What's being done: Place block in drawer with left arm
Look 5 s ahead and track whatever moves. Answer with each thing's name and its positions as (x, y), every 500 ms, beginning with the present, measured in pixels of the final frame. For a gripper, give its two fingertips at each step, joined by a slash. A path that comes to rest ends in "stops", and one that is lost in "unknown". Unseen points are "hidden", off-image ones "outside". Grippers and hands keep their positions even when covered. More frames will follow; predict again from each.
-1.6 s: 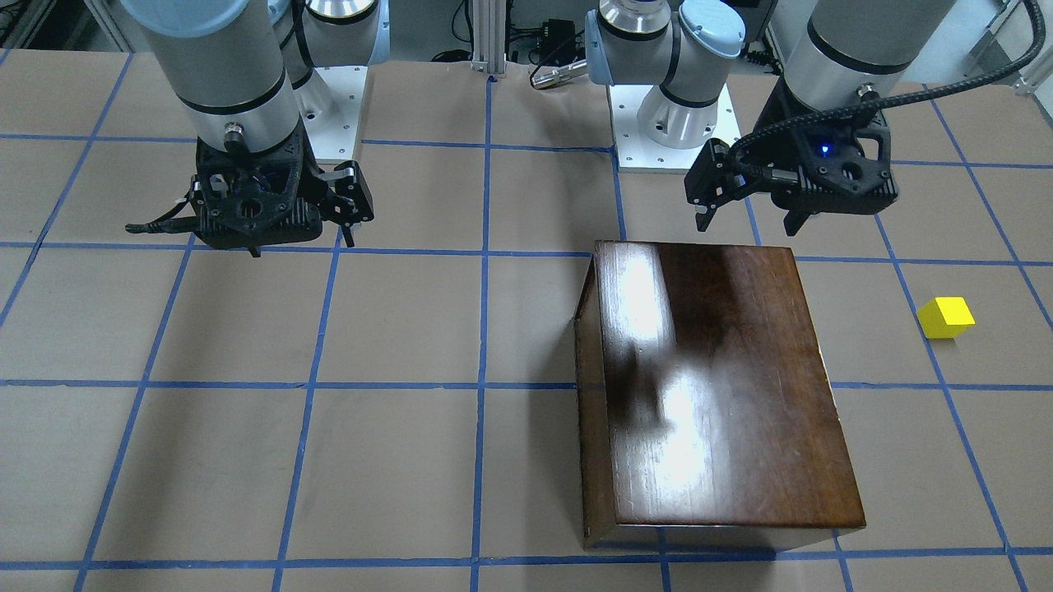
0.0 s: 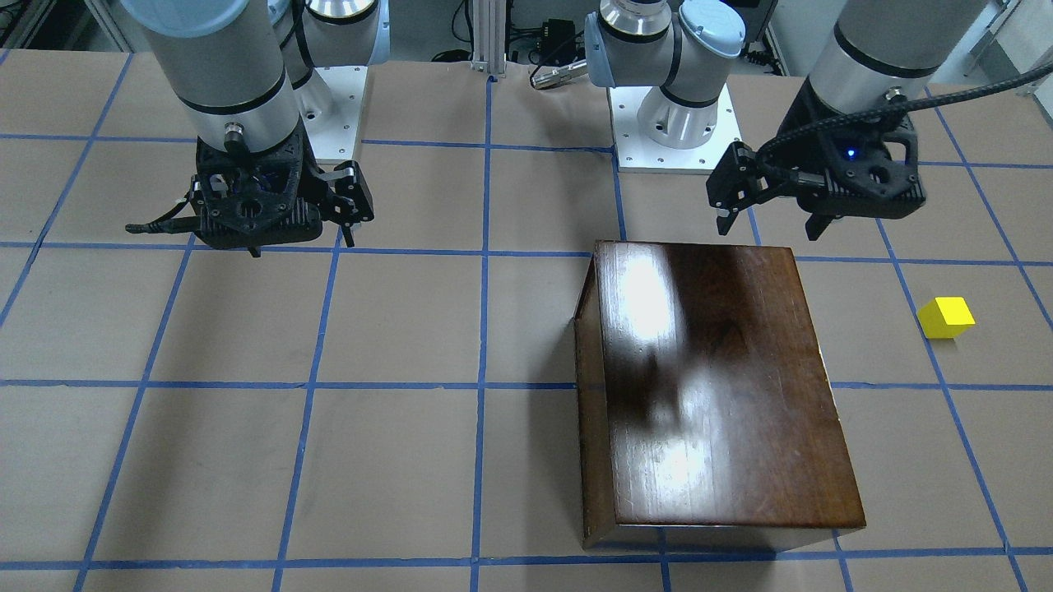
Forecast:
robot's left gripper: (814, 235)/(733, 229) (943, 235)/(864, 233) (1024, 253)/(953, 254) (997, 326)/(936, 323) (932, 368)/(881, 356) (886, 383)/(841, 369) (868, 391)/(825, 378) (855, 402)/(812, 390) (851, 404)/(809, 392) (859, 406)/(816, 395) (873, 405)/(830, 395)

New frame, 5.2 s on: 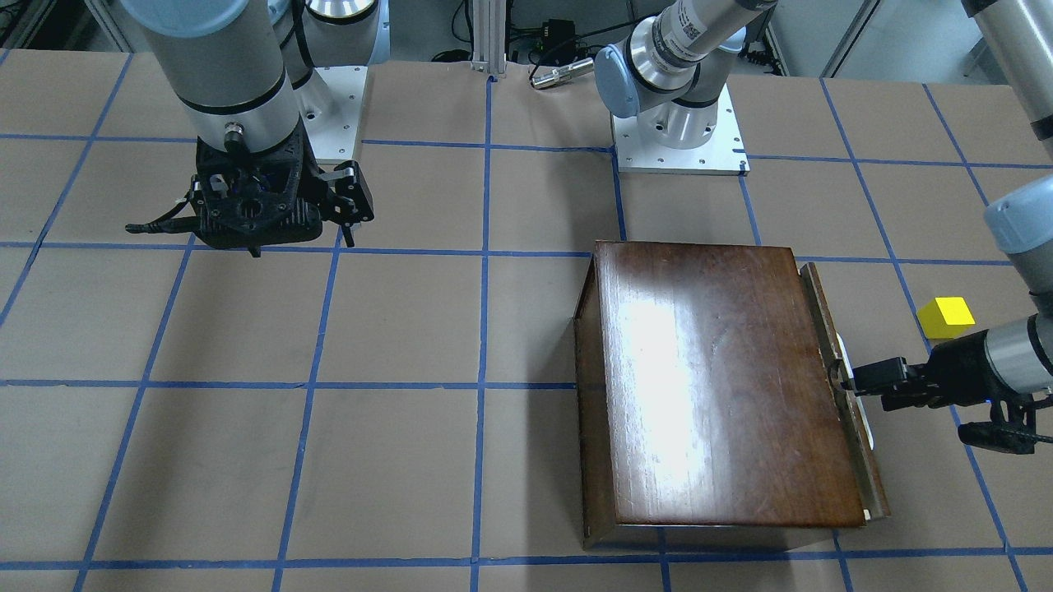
wooden drawer with metal handle: (744, 391) (763, 391) (783, 391) (803, 391) (813, 391) (823, 391) stops
robot's left gripper: (879, 404)/(835, 393) (899, 402)/(855, 393) (923, 394)/(880, 388) (943, 387)/(901, 384) (959, 381)/(919, 379) (972, 376)/(930, 374) (1017, 327)/(967, 324) (1031, 232)/(971, 228) (974, 213)/(909, 214) (857, 231)/(785, 238) (781, 242)/(704, 246)

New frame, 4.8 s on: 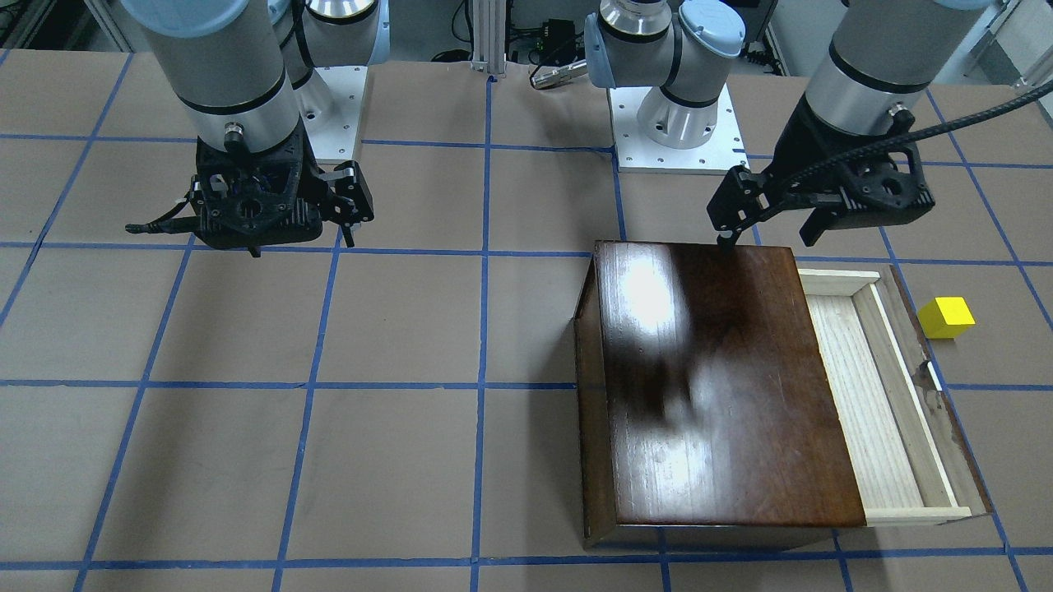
robot's left gripper: (802, 241)/(726, 248) (769, 241)/(691, 244) (768, 239)/(690, 241) (778, 237)/(698, 237) (861, 238)/(780, 231) (974, 251)/(896, 232) (1030, 266)/(964, 230) (1025, 303)/(978, 253) (996, 324)/(965, 274) (970, 333)/(944, 286) (957, 336)/(933, 290)

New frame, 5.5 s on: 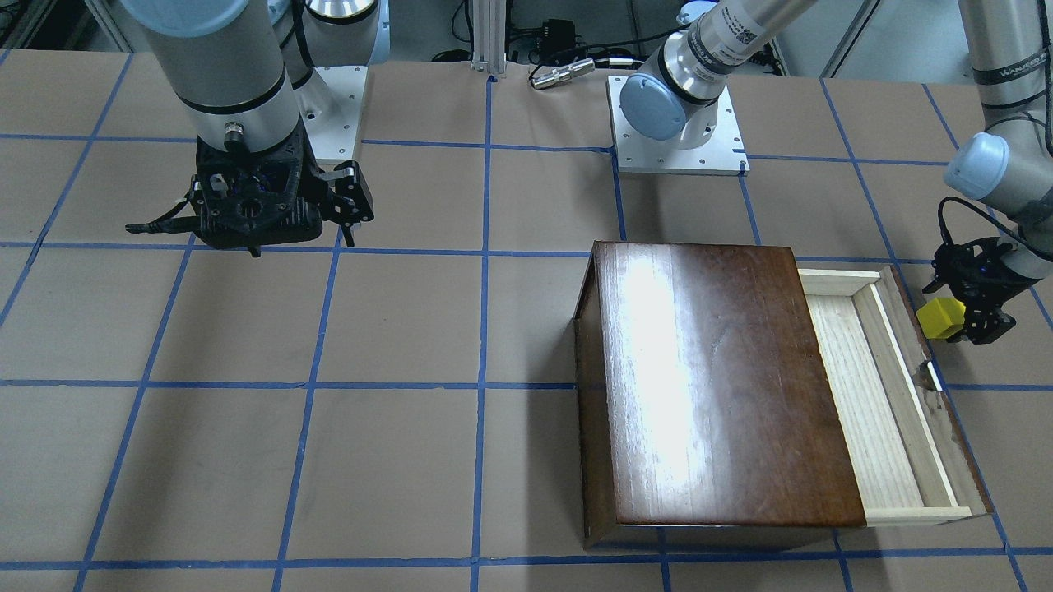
yellow block: (943, 317) (942, 317) (940, 316) (938, 313) (938, 312) (973, 311) (1020, 309) (1029, 315) (1001, 329) (956, 346) (908, 363)
robot's left gripper: (949, 340)/(926, 295) (945, 342)/(924, 297) (945, 340)/(925, 298) (938, 334)/(926, 308) (938, 335)/(926, 309) (951, 337)/(937, 311) (1028, 334)/(1008, 305) outside/(1041, 303) (979, 369)/(961, 331) (883, 387)/(869, 349) (860, 396)/(847, 359)

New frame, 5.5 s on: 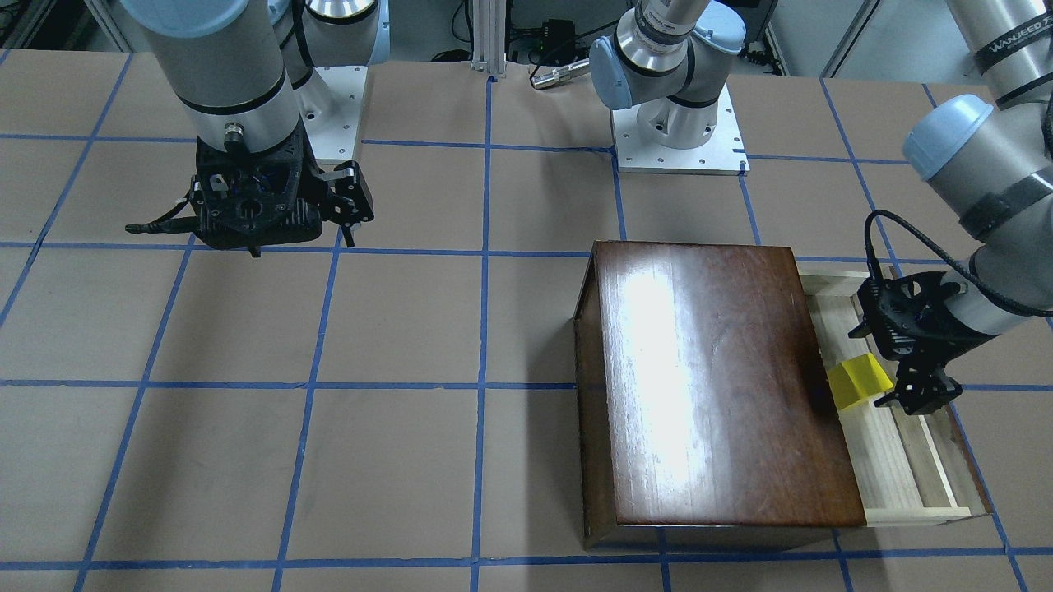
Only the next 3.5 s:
robot's left gripper: (875, 400)/(852, 340) (893, 326)/(866, 261) (912, 262)/(865, 201) (905, 268)/(827, 223) (831, 260)/(747, 249) (792, 239)/(713, 243) (772, 229)/(693, 232) (769, 228)/(692, 231)

